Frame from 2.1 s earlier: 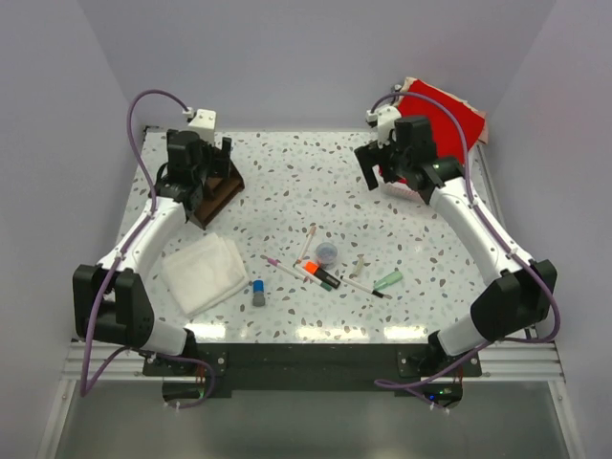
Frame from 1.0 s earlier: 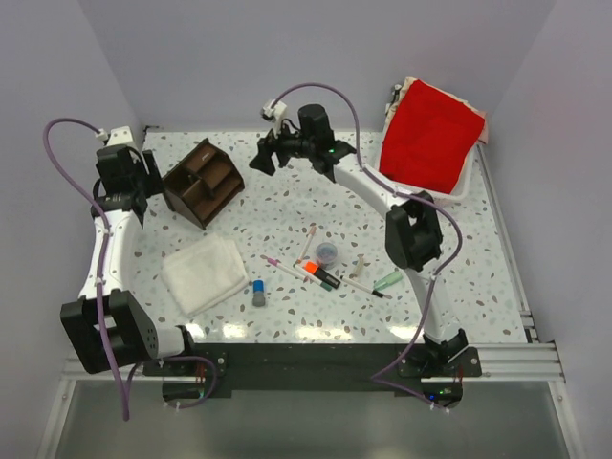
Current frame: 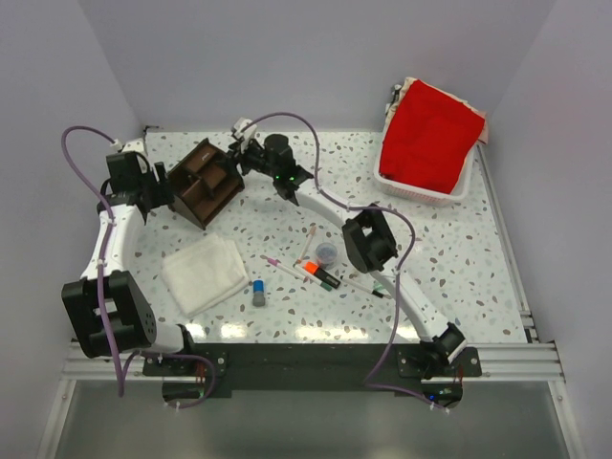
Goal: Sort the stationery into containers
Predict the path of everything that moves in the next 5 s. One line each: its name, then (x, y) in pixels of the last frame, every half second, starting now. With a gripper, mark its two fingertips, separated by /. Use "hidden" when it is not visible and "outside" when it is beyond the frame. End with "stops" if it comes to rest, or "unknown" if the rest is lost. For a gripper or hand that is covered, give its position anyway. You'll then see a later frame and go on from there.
brown wooden desk organizer: (203, 184) (203, 184) (204, 184) (230, 177) (283, 171) (309, 175) (313, 177) stops
left gripper: (161, 163)/(143, 164) (161, 162)/(144, 164) (162, 162)/(144, 164) (161, 159)/(144, 161) (161, 156)/(142, 160) (162, 158)/(143, 163) (167, 159)/(149, 165) (192, 174)/(175, 178) (233, 200)/(218, 198) (241, 203)/(225, 201) (237, 197)/(219, 196)
right gripper: (226, 164)/(238, 176) (226, 162)/(235, 172) (229, 160)/(235, 168) (256, 159)/(261, 164) (304, 157)/(311, 158) (329, 163)/(336, 163) (332, 167)/(340, 166) (336, 192)/(349, 198) (343, 236)/(362, 254) (341, 255)/(363, 275) (337, 265)/(361, 282)

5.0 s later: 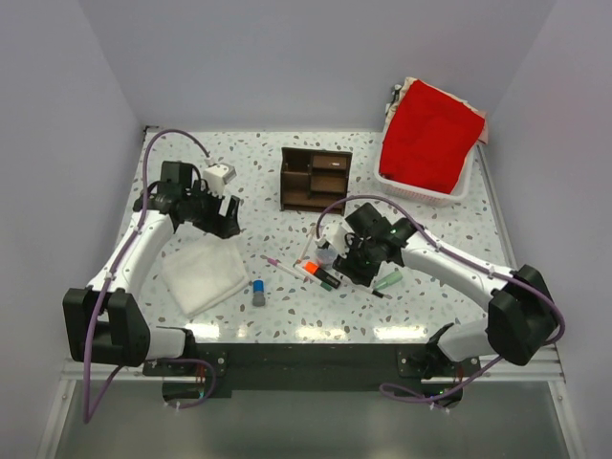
white pen with black cap: (362, 287) (362, 287) (362, 287) (362, 287) (362, 287) (362, 287) (362, 287) (363, 287) (363, 284) (337, 201) (309, 128)
left gripper: (236, 197)/(219, 196) (236, 193)/(219, 193) (235, 193)/(218, 193) (233, 193)/(215, 193) (258, 218)/(244, 212) (323, 265)/(317, 248) (378, 280)/(377, 264) (378, 290)/(376, 279) (369, 285)/(369, 280) (341, 204)/(342, 197) (311, 131)/(312, 124)
right gripper: (337, 266)/(361, 283) (332, 268)/(353, 281) (325, 272)/(343, 284) (321, 276)/(337, 286) (339, 256)/(355, 272) (385, 223)/(402, 242) (421, 227)/(438, 230) (424, 226)/(441, 229) (424, 225)/(441, 228) (425, 216)/(442, 219) (427, 208)/(444, 211)

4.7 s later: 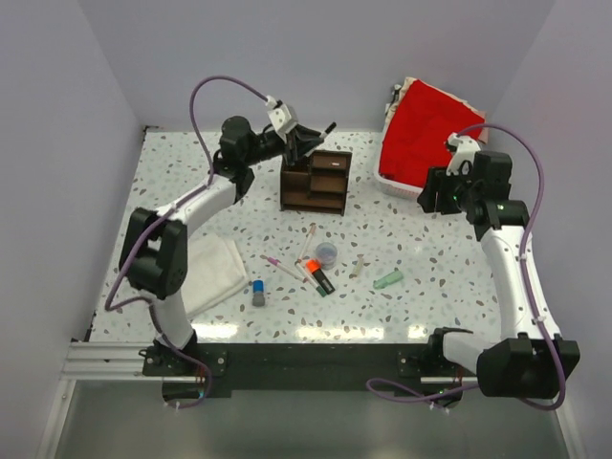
white pen with black cap: (318, 140) (300, 118) (302, 139) (300, 156) (298, 169) stops
left gripper: (322, 142)/(322, 135) (301, 121)/(302, 115) (303, 142)/(303, 136) (306, 153)/(303, 144) (302, 159)/(296, 143) (272, 234)/(270, 218) (253, 221)/(243, 214) (206, 186)/(188, 184) (168, 165)/(146, 166) stops
right gripper: (424, 209)/(441, 212) (429, 208)/(447, 209) (428, 205)/(445, 207) (425, 206)/(443, 208) (420, 208)/(437, 210) (385, 223)/(401, 230) (336, 229)/(352, 237) (292, 241)/(308, 251) (265, 253)/(282, 264) (264, 257)/(282, 268) (269, 262)/(282, 270)

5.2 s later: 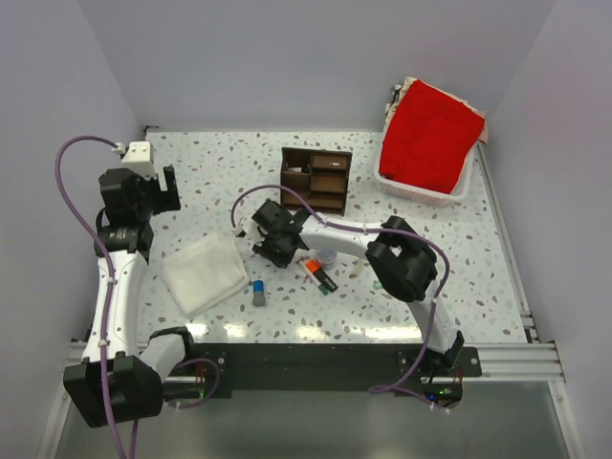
white pen with pink cap: (285, 267) (282, 252) (297, 173) (295, 143) (289, 148) (289, 160) stops
left gripper: (169, 166)/(147, 167) (173, 168)/(153, 169) (189, 164)/(171, 165) (204, 155)/(187, 157) (211, 154)/(196, 156) (217, 158)/(202, 159) (222, 167)/(207, 168) (239, 201)/(220, 179) (237, 206)/(217, 184) (236, 213)/(216, 190) (235, 214)/(216, 191)
right gripper: (275, 263)/(282, 267) (277, 251)/(283, 255) (290, 168)/(296, 170) (289, 137)/(293, 133) (284, 142)/(289, 138) (284, 147)/(297, 155) (295, 160)/(310, 170) (296, 262)/(314, 264) (297, 253)/(315, 251) (300, 228)/(322, 226) (302, 229)/(324, 229)

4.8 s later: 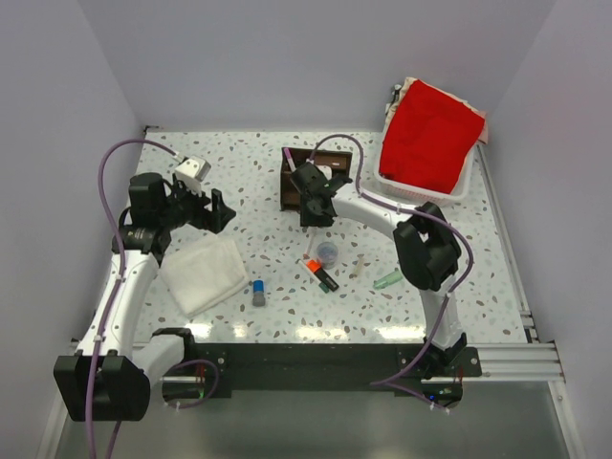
white pen with peach cap: (311, 240) (311, 240) (312, 239) (285, 183) (279, 143) (295, 132) (294, 150) (292, 163) stops
left gripper: (235, 213)/(216, 190) (235, 214)/(216, 191) (235, 214)/(216, 191) (239, 213)/(217, 195) (248, 208)/(226, 188) (249, 203)/(229, 181) (250, 203)/(231, 181) (258, 210)/(240, 186) (278, 243)/(267, 222) (298, 276)/(298, 262) (305, 272)/(306, 261)
right gripper: (303, 226)/(325, 226) (301, 234)/(321, 234) (306, 236)/(317, 236) (282, 181)/(288, 184) (277, 146)/(283, 145) (293, 136)/(300, 135) (294, 142)/(304, 142) (298, 140)/(311, 142) (326, 164)/(343, 162) (350, 219)/(367, 223) (352, 231)/(369, 241)

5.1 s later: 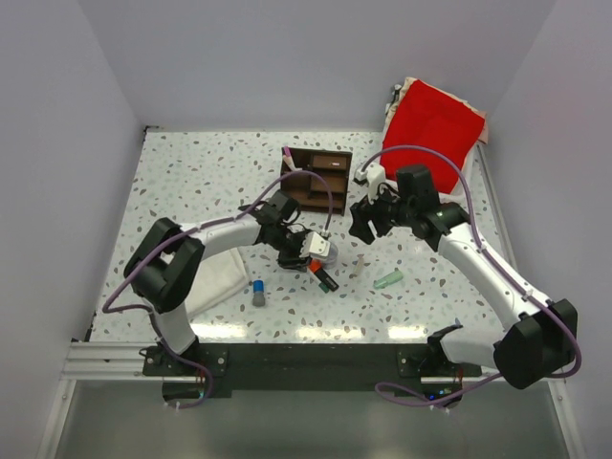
white pen with green cap: (314, 276) (314, 276) (310, 283) (310, 283) (310, 283) hidden hidden (331, 149) (306, 121) (309, 129) (308, 142)
left gripper: (307, 270)/(307, 260) (307, 273)/(308, 265) (301, 285)/(302, 276) (316, 287)/(317, 277) (324, 289)/(324, 280) (328, 288)/(328, 283) (330, 270)/(331, 265) (343, 146)/(342, 140) (313, 110)/(315, 104) (315, 120)/(317, 114) (314, 133)/(317, 127)
right gripper: (353, 232)/(370, 243) (355, 233)/(372, 245) (355, 234)/(372, 245) (357, 236)/(375, 248) (361, 241)/(378, 253) (365, 242)/(381, 254) (368, 235)/(383, 247) (367, 218)/(381, 229) (369, 207)/(382, 217) stops

